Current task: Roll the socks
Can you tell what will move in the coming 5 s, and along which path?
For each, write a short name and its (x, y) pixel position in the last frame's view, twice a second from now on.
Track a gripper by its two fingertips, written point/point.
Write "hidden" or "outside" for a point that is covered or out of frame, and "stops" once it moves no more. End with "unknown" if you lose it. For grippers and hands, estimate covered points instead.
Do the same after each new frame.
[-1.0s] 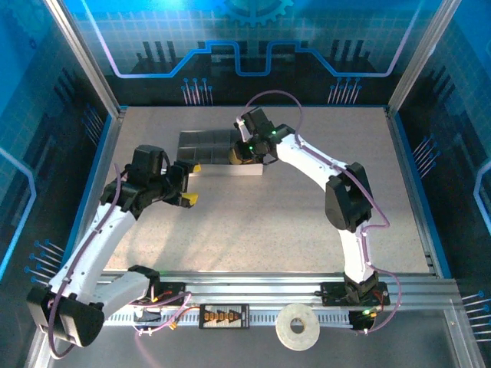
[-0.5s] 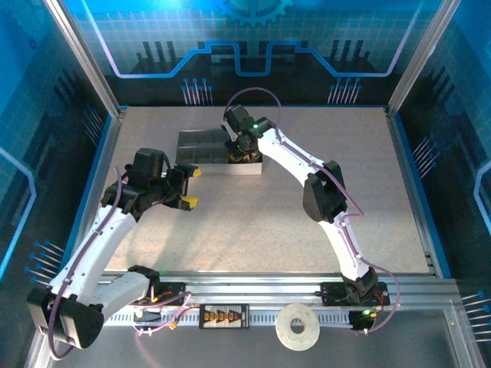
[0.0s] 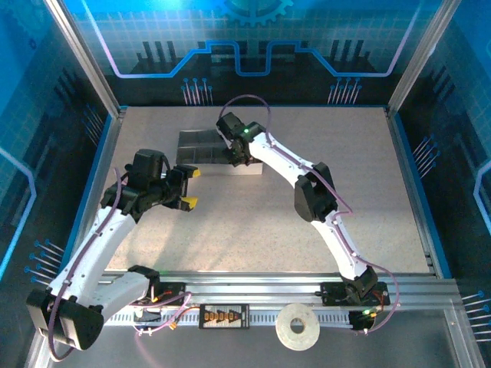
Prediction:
robot's left gripper: (196, 197)/(199, 176) (196, 197)/(199, 176) (196, 197)/(199, 176) (196, 197)/(199, 176) (196, 197)/(199, 176) (196, 197)/(199, 176) (196, 196)/(199, 176) (197, 195)/(200, 174) (180, 180)/(187, 158) (136, 197)/(155, 171) (135, 205)/(163, 196)
robot's right gripper: (236, 159)/(240, 157) (236, 160)/(242, 156) (235, 165)/(248, 158) (234, 164)/(248, 158) (235, 162)/(251, 158) (238, 158)/(250, 156) (245, 156)/(247, 156) (248, 157)/(249, 156) (246, 149)/(263, 146) (313, 162)/(346, 159) (313, 191)/(340, 184)

